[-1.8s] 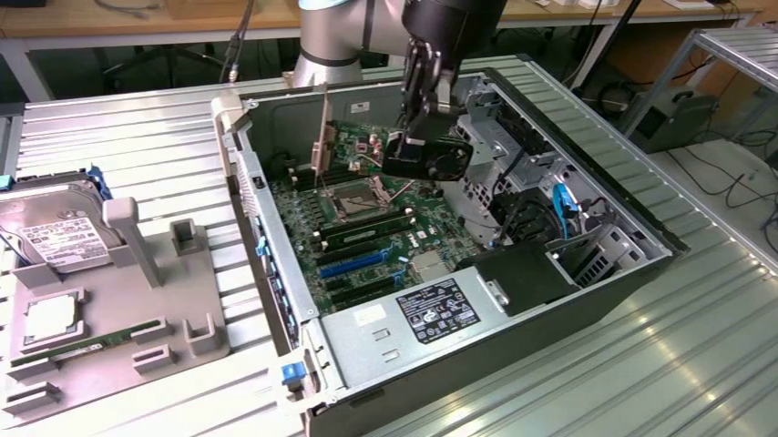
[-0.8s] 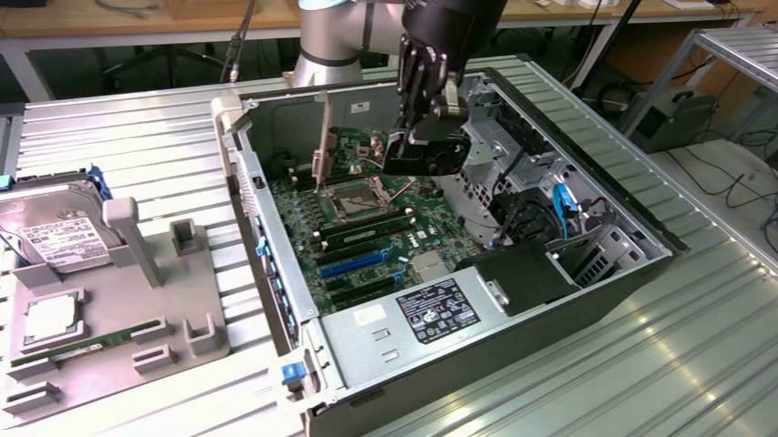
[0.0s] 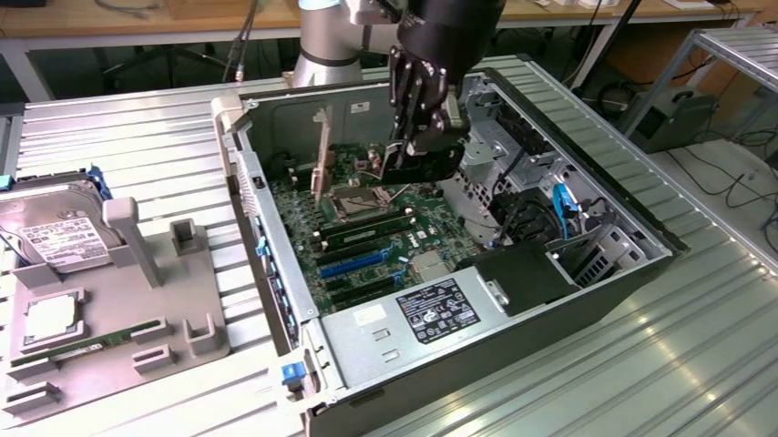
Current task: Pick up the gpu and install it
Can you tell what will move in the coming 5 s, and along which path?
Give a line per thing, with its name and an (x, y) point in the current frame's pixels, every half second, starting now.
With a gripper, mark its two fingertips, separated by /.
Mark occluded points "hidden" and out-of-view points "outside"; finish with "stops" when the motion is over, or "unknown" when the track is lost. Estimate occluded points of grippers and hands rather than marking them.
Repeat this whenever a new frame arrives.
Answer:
graphics card: (388, 164) (381, 175) (378, 180) (375, 185) (370, 194) (365, 202) (360, 211) (359, 217) (359, 222) (359, 227) (358, 231)
gripper: (399, 155)/(404, 166) (389, 164)/(394, 175) (389, 171)/(395, 182) (387, 177)/(394, 187) (382, 185)/(389, 196) (369, 195)/(376, 205) (368, 201)/(374, 211) (367, 206)/(373, 217) (367, 212)/(373, 223) (366, 218)/(372, 228) (363, 223)/(369, 233)

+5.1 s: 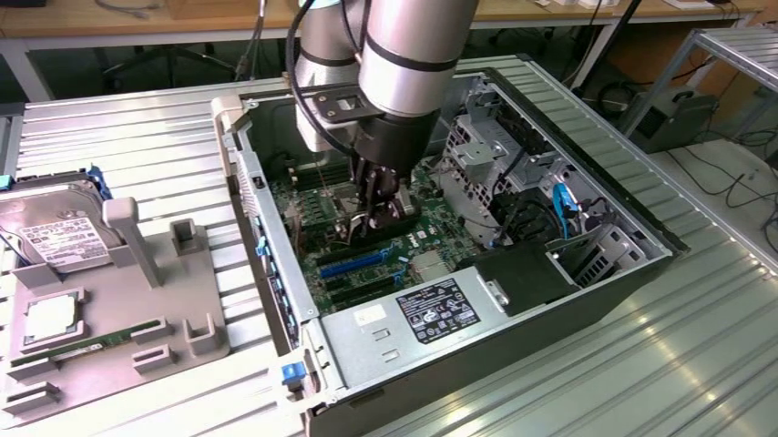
graphics card: (357, 232) (354, 237) (351, 240) (350, 248) (347, 252) stops
gripper: (363, 224)/(369, 234) (361, 228)/(367, 238) (361, 230)/(366, 240) (357, 241)/(362, 251) (348, 247)/(353, 257) (350, 246)/(356, 258) (350, 243)/(357, 258) (351, 232)/(358, 248) (351, 234)/(354, 241) (351, 236)/(351, 236) (346, 236)/(347, 236)

